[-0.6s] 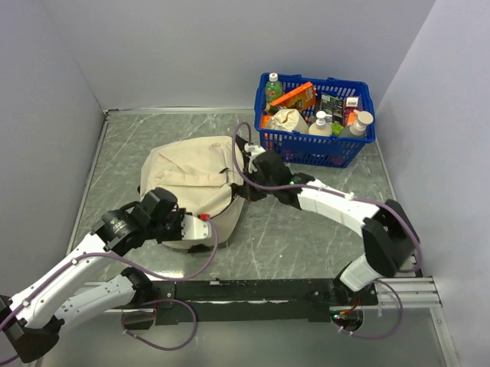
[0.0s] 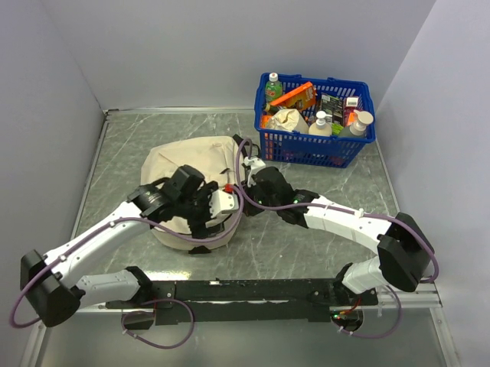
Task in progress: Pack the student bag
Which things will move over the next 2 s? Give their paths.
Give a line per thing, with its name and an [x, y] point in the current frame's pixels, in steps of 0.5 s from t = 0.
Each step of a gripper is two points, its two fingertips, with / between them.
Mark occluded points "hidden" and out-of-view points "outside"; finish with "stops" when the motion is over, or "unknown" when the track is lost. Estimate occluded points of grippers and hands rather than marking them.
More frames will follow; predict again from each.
robot's left gripper: [212, 207]/[216, 235] [224, 218]/[227, 236] [227, 223]/[227, 223] [223, 226]/[223, 226] [231, 189]/[235, 218]
robot's right gripper: [237, 206]/[237, 206] [239, 207]/[239, 207] [242, 205]/[242, 205] [242, 187]/[242, 187] [246, 183]/[256, 181]

